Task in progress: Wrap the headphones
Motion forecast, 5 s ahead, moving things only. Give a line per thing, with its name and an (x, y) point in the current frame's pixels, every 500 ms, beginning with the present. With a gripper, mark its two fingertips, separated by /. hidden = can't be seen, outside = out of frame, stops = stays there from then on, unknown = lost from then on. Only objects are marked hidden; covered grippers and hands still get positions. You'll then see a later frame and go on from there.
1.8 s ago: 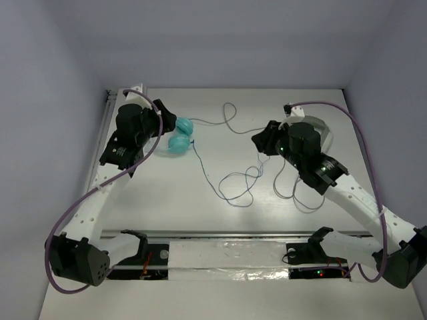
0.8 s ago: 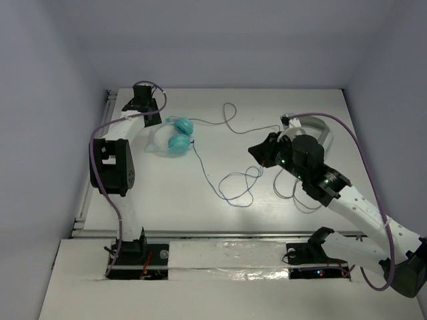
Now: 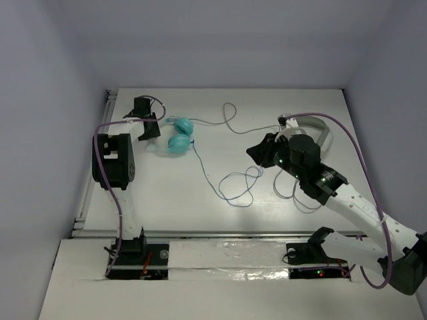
teal cat-ear headphones: (173, 136) (177, 132) (181, 114) (185, 103) (186, 91) (187, 79) (187, 72) (186, 67) (186, 63) (186, 60) (183, 58)
thin blue headphone cable: (237, 176) (238, 174) (238, 168) (240, 165) (241, 161) (241, 158) (241, 157) (240, 156) (240, 155) (240, 154) (240, 151)
robot's left gripper: (148, 139)/(156, 137) (155, 134)/(157, 134) (154, 101)/(156, 101) (159, 106)/(161, 105) (164, 95)/(166, 95) (161, 78)/(163, 78) (162, 72)/(164, 72) (164, 72)/(165, 71) (162, 62)/(164, 62) (163, 62)/(164, 62) (160, 56)/(162, 55)
robot's right gripper: (247, 149)/(249, 149) (248, 149)/(248, 149) (243, 149)/(243, 149) (226, 151)/(231, 149) (223, 151)/(230, 147) (236, 137)/(237, 136) (235, 163)/(245, 159) (229, 156)/(240, 152) (233, 154)/(244, 148) (223, 157)/(233, 152) (224, 157)/(224, 156)

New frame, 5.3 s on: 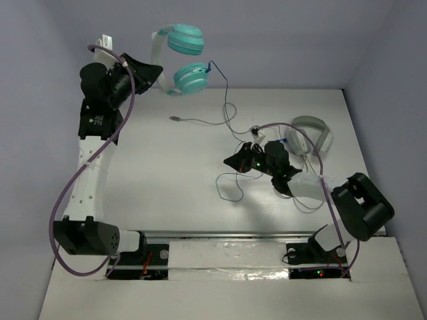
teal cat-ear headphones: (181, 59) (167, 94) (154, 87) (185, 107) (212, 135) (218, 147) (222, 152) (224, 148) (224, 136) (224, 120) (223, 98)
thin blue headphone cable: (240, 149) (236, 153) (230, 152) (231, 158) (237, 166) (240, 165) (241, 163) (242, 159) (241, 153) (239, 144) (235, 130)
robot's left gripper: (159, 68)/(161, 67) (145, 109)/(146, 108) (133, 102)/(134, 101) (170, 119)/(172, 118) (196, 138)/(198, 138) (197, 138)/(199, 138) (212, 147)/(214, 147) (210, 140)/(212, 141) (205, 125)/(207, 125) (204, 110)/(205, 110) (198, 87)/(200, 87)
robot's right gripper: (223, 161)/(223, 161) (233, 172)/(233, 172) (226, 176)/(226, 176) (219, 168)/(219, 168) (231, 151)/(231, 151) (249, 139)/(249, 139) (254, 129)/(254, 129) (266, 129)/(266, 129) (240, 140)/(240, 140) (224, 141)/(227, 140) (219, 148)/(221, 147)

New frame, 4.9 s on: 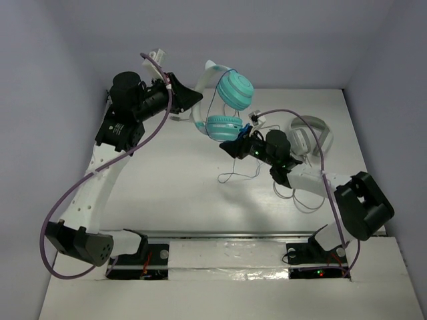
teal cat-ear headphones: (223, 103) (219, 78) (208, 72) (202, 102) (215, 141) (217, 157) (221, 161) (222, 157) (218, 131) (217, 108) (213, 94)
thin blue headphone cable: (236, 133) (232, 121) (226, 123) (221, 136) (231, 153) (235, 154) (236, 155) (236, 155) (229, 139) (225, 121) (222, 111)
robot's left gripper: (200, 94)/(202, 94) (193, 71)/(195, 71) (178, 76)/(180, 75) (173, 112)/(175, 111) (194, 141)/(196, 141) (194, 151)/(196, 151) (199, 149)/(201, 150) (199, 145)/(201, 145) (196, 121)/(198, 122) (191, 98)/(193, 98) (186, 88)/(188, 88)
robot's right gripper: (219, 145)/(222, 144) (219, 162)/(221, 162) (207, 186)/(207, 186) (203, 188)/(203, 188) (209, 167)/(209, 167) (234, 139)/(234, 139) (247, 131)/(247, 131) (249, 134)/(250, 134) (228, 145)/(229, 145) (221, 149)/(223, 148) (225, 163)/(225, 163)

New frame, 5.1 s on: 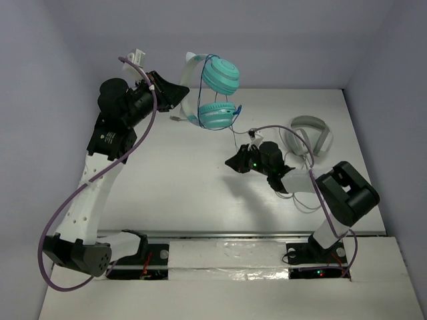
teal cat-ear headphones: (212, 91) (196, 90) (185, 106) (206, 145) (218, 169) (236, 151) (233, 160) (224, 172) (218, 176) (223, 179) (225, 171)
thin blue headphone cable: (222, 109) (208, 115) (191, 127) (211, 152) (222, 173) (231, 161) (228, 167) (229, 169) (225, 173) (229, 175) (230, 171)
robot's left gripper: (185, 88)/(187, 87) (171, 99)/(173, 97) (161, 118)/(162, 117) (180, 145)/(182, 145) (189, 161)/(192, 162) (211, 145)/(214, 145) (211, 158)/(213, 158) (200, 166)/(202, 166) (193, 164)/(195, 165) (201, 166)/(203, 167) (205, 156)/(207, 157)
robot's right gripper: (225, 163)/(225, 163) (210, 190)/(210, 190) (201, 206)/(201, 206) (219, 183)/(219, 183) (229, 170)/(229, 170) (216, 183)/(216, 183) (211, 170)/(211, 170) (230, 156)/(230, 156) (251, 140)/(251, 140) (257, 136)/(257, 136) (253, 141)/(253, 141)

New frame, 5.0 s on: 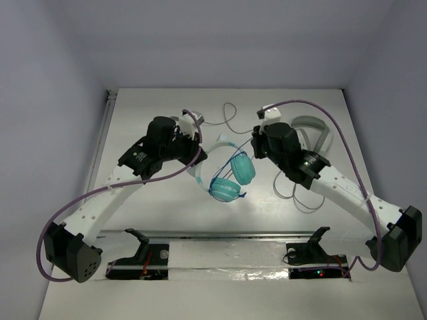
teal cat-ear headphones: (225, 170) (232, 154) (235, 141) (234, 133) (232, 122) (228, 115) (231, 125) (228, 139) (228, 148) (228, 154) (230, 160)
thin blue headphone cable: (230, 171) (233, 157) (233, 144) (233, 136) (231, 127) (227, 120) (228, 128) (228, 144) (228, 152) (228, 158) (229, 163)
robot's left gripper: (205, 154)/(207, 155) (212, 136)/(214, 138) (211, 126)/(213, 127) (212, 123)/(214, 124) (207, 123)/(209, 122) (201, 119)/(203, 118) (206, 130)/(208, 129) (200, 150)/(202, 149) (203, 159)/(205, 158) (204, 169)/(207, 168) (207, 170)/(209, 170)
robot's right gripper: (253, 140)/(253, 140) (232, 148)/(235, 146) (230, 152)/(233, 151) (231, 150)/(232, 149) (226, 155)/(227, 155) (221, 155)/(221, 156) (220, 150)/(219, 151) (219, 162)/(218, 164) (220, 166)/(219, 173) (221, 169)/(219, 175) (217, 158)/(214, 169)

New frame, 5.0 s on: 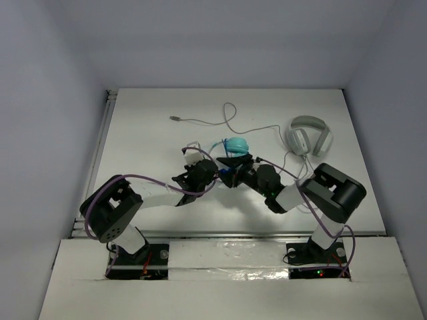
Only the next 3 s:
teal cat-ear headphones: (229, 159) (240, 177) (238, 173) (231, 173) (226, 176) stops
thin blue headphone cable: (228, 161) (242, 179) (238, 176) (232, 176) (227, 178) stops
robot's left gripper: (207, 170)/(209, 170) (217, 178)/(219, 178) (211, 173)/(214, 172) (202, 172)/(205, 172) (187, 154)/(211, 151) (160, 141)/(183, 136) (157, 143)/(180, 139)
robot's right gripper: (217, 158)/(214, 169) (217, 137)/(217, 149) (247, 134)/(247, 134) (288, 149)/(288, 149) (299, 147)/(312, 156) (329, 144)/(339, 150) (329, 146)/(340, 152)

